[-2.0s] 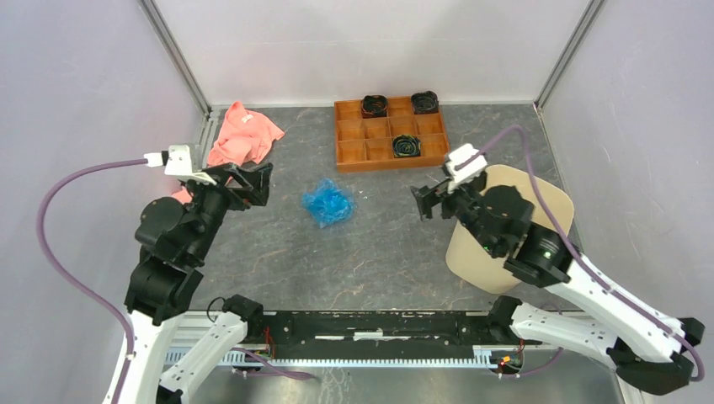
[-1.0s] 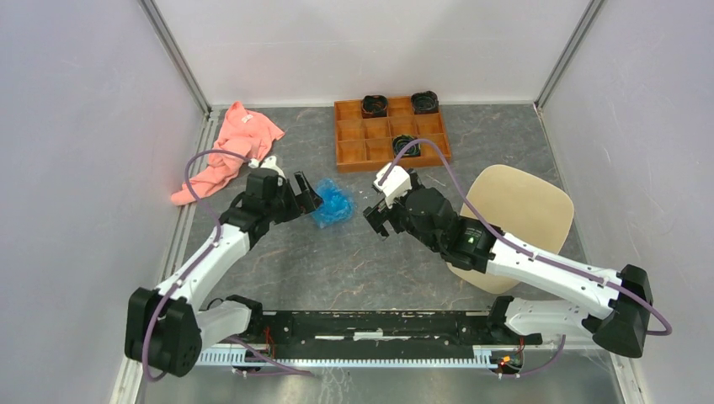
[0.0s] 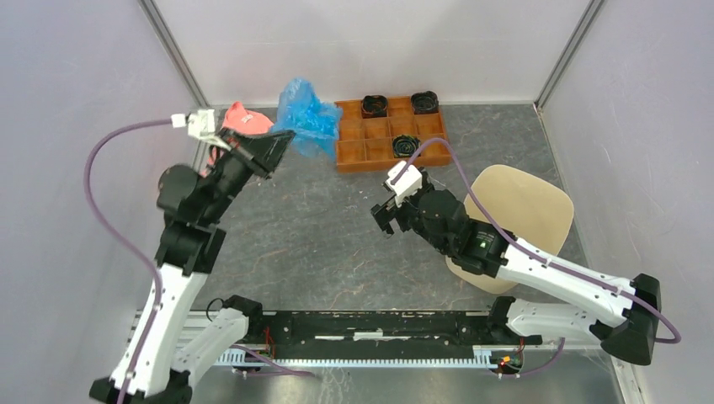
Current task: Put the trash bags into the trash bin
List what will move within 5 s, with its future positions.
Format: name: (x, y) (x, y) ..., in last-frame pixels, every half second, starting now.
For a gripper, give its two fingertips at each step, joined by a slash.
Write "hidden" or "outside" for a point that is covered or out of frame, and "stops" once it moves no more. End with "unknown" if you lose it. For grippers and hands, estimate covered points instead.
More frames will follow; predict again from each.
blue plastic trash bag: (306, 117) (333, 217) (305, 228) (321, 217) (313, 227) (323, 224) (332, 218) (344, 209) (350, 211) (348, 200) (346, 153)
robot's left gripper: (295, 130)/(295, 130) (312, 204)/(312, 204) (312, 191)/(312, 191) (313, 194)/(313, 194) (317, 195)/(317, 195) (318, 200)/(318, 200) (318, 200)/(318, 200) (299, 208)/(319, 200) (307, 230)/(324, 219) (327, 224)/(334, 218) (328, 165)/(328, 165)
robot's right gripper: (374, 209)/(401, 185) (362, 224)/(385, 197) (338, 231)/(361, 205) (331, 227)/(355, 205) (331, 240)/(352, 220) (335, 247)/(356, 229) (321, 231)/(343, 219) (355, 204)/(355, 204) (359, 213)/(359, 213) (358, 216)/(358, 216) (370, 189)/(370, 189)

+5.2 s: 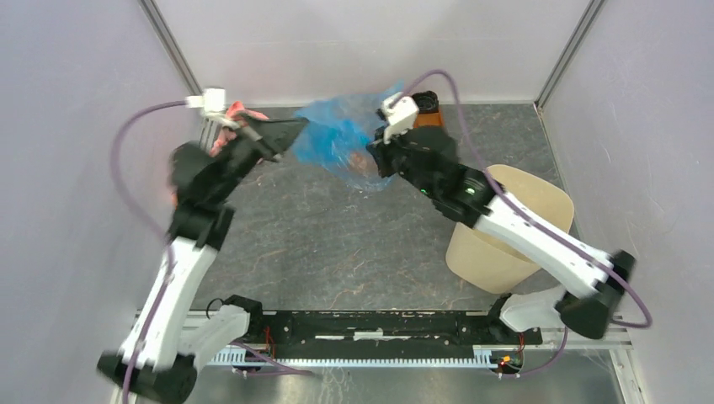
blue plastic trash bag: (346, 137) (334, 191) (308, 158) (322, 192) (310, 172) (316, 193) (316, 225) (320, 236) (322, 241) (327, 234) (336, 223)
robot's left gripper: (306, 120)/(306, 120) (308, 228)/(308, 228) (255, 157)/(255, 157) (285, 170)/(285, 170) (293, 211)/(293, 211) (262, 190)/(262, 190) (267, 193)/(267, 193) (274, 195)/(274, 195) (279, 192)/(279, 192) (264, 189)/(287, 186) (276, 200)/(299, 198)
robot's right gripper: (368, 146)/(368, 146) (365, 219)/(365, 219) (381, 153)/(382, 151) (356, 189)/(356, 189) (367, 219)/(368, 218) (371, 203)/(375, 198) (366, 215)/(388, 189) (336, 224)/(349, 186) (311, 225)/(316, 207) (335, 177)/(335, 177) (346, 157)/(346, 157)

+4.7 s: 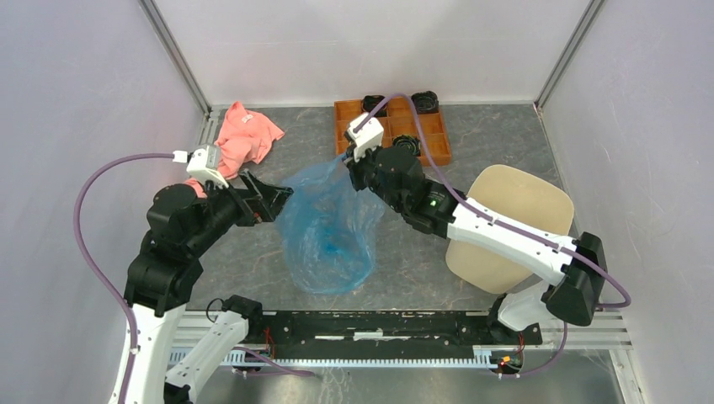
blue plastic trash bag: (330, 227) (339, 221) (345, 217) (338, 164) (329, 138) (323, 204) (316, 235) (309, 235) (302, 235) (296, 240) (293, 244)
robot's left gripper: (264, 191)/(291, 188) (283, 211)/(306, 207) (306, 226)/(317, 221) (296, 113)/(296, 113) (286, 194)/(286, 194) (262, 188)/(262, 188) (260, 189)/(260, 189) (233, 180)/(233, 180) (224, 184)/(224, 184) (241, 185)/(241, 185) (257, 185)/(257, 185)
robot's right gripper: (343, 158)/(343, 158) (346, 152)/(346, 152) (349, 150)/(349, 150) (368, 109)/(368, 109) (359, 169)/(359, 169) (346, 193)/(346, 193) (347, 202)/(349, 199) (347, 212)/(357, 197) (367, 220)/(387, 188) (429, 215)/(459, 189) (452, 225)/(480, 205)

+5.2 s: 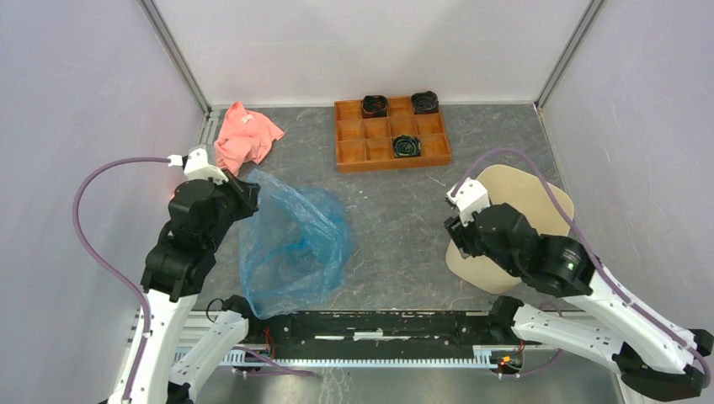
blue plastic trash bag: (292, 244) (292, 246) (293, 246) (293, 247) (294, 247) (293, 248) (290, 237) (300, 224) (318, 214) (317, 194) (315, 172)
beige trash bin: (510, 228) (467, 202) (428, 194) (413, 194) stops
robot's left gripper: (257, 185)/(257, 185) (256, 185)/(256, 185) (248, 181)/(248, 181) (248, 180)/(248, 180) (247, 177)/(247, 177) (249, 177)/(249, 177) (246, 179)/(248, 178) (234, 213)/(264, 205) (279, 246)/(302, 238) (286, 195)/(286, 195) (311, 96)/(311, 96)
robot's right gripper: (452, 231)/(469, 218) (418, 218)/(418, 218) (385, 218)/(385, 218) (369, 218)/(378, 204) (344, 207)/(366, 176) (290, 234)/(310, 207) (305, 202)/(305, 202) (320, 164)/(320, 164) (316, 164)/(316, 164) (314, 163)/(314, 163) (340, 133)/(340, 133)

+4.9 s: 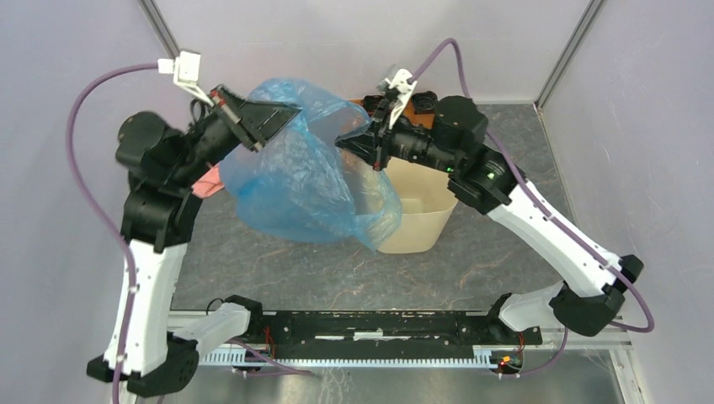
blue plastic trash bag: (310, 171) (334, 176) (357, 180) (363, 177) (379, 153) (430, 117) (416, 156) (444, 161) (426, 162) (420, 153) (420, 148)
robot's left gripper: (300, 104)/(300, 104) (347, 91)/(347, 91) (364, 105)/(364, 105) (379, 99)/(379, 99) (345, 98)/(368, 103) (290, 126)/(320, 129) (349, 146)/(375, 151) (375, 146)/(399, 149) (360, 152)/(387, 157) (380, 184)/(396, 202) (396, 151)/(410, 155)
robot's right gripper: (337, 140)/(337, 140) (370, 115)/(371, 114) (362, 130)/(371, 121) (367, 132)/(379, 124) (402, 108)/(402, 108) (475, 77)/(475, 77) (455, 108)/(455, 108) (488, 106)/(488, 106) (433, 119)/(433, 119) (455, 92)/(455, 92) (449, 96)/(449, 96)

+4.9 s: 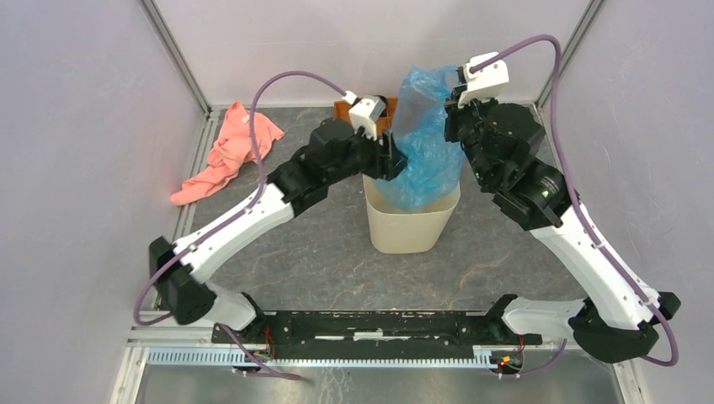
blue plastic trash bag: (421, 146) (418, 159) (410, 171) (409, 172) (410, 168) (411, 164) (408, 163) (402, 163) (400, 164) (405, 166) (406, 170)
robot's left gripper: (394, 154)/(409, 160) (378, 181)/(400, 193) (369, 168)/(392, 180) (390, 179)/(408, 185) (398, 182)/(398, 182) (390, 185)/(390, 185) (384, 187)/(384, 187) (380, 191)/(380, 191) (341, 194)/(364, 196) (354, 175)/(377, 164) (380, 161)/(383, 159)
robot's right gripper: (449, 95)/(449, 95) (427, 121)/(427, 121) (402, 145)/(403, 144) (395, 141)/(399, 138) (403, 151)/(434, 131) (449, 173)/(488, 155) (450, 182)/(482, 173) (453, 161)/(475, 156) (448, 150)/(448, 150) (440, 163)/(440, 163) (453, 165)/(453, 165)

